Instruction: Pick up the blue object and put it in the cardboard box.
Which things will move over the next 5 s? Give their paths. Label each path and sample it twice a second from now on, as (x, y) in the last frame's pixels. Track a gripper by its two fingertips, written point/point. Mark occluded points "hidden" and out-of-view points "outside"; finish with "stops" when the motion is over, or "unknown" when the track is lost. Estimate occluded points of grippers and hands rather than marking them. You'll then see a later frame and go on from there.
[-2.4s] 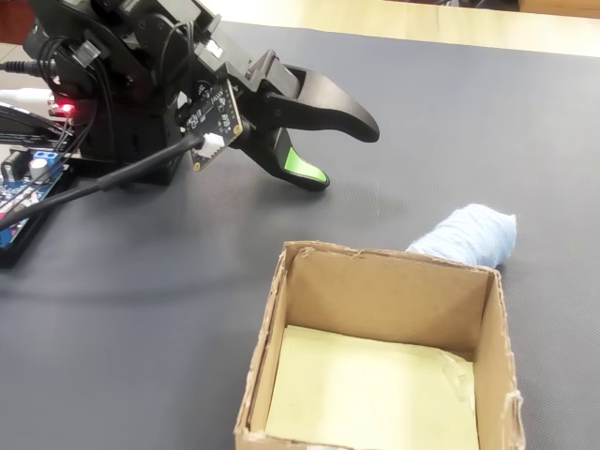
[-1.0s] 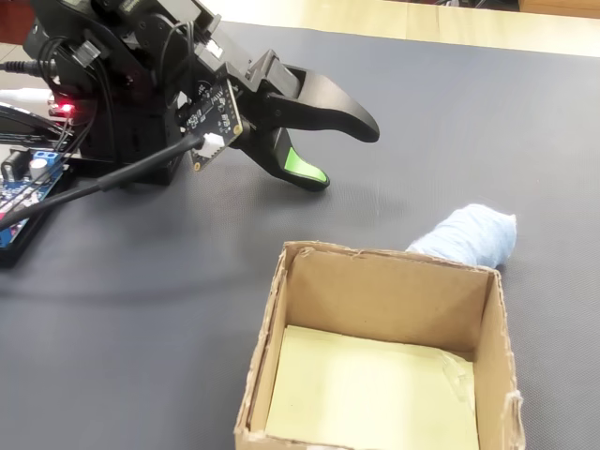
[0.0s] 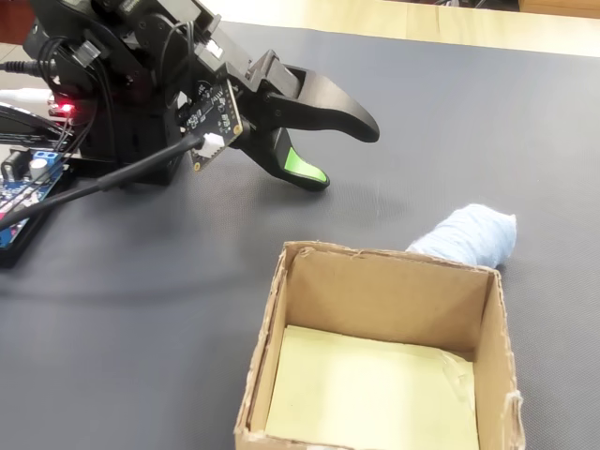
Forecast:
black robot gripper: (374, 138)/(324, 185) (374, 138)/(324, 185) (374, 138)/(324, 185) (374, 138)/(324, 185) (374, 138)/(324, 185) (374, 138)/(324, 185) (374, 138)/(324, 185) (374, 138)/(324, 185) (374, 138)/(324, 185) (377, 138)/(328, 183) (402, 160)/(354, 195)

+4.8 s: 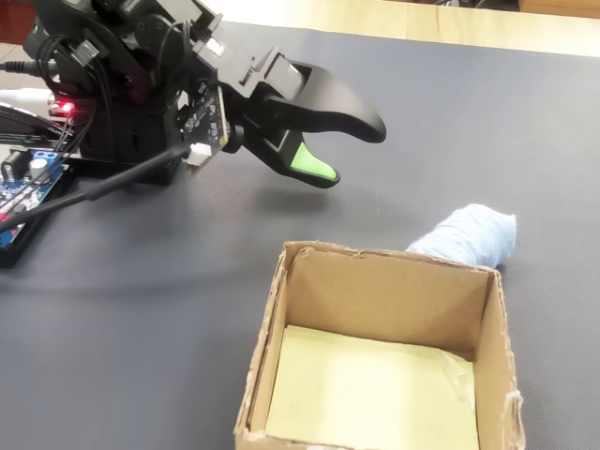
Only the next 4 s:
light blue yarn spool: (462, 245) (464, 247) (466, 249) (508, 202) (480, 259) (432, 344) (410, 376) stops
black robot gripper: (381, 138)/(335, 181) (433, 194)/(383, 215) (486, 250)/(432, 250) (537, 201)/(479, 216) (512, 192)/(460, 222) (468, 199)/(424, 243) (435, 162)/(392, 216) (406, 117)/(360, 175) (372, 148)/(322, 195)

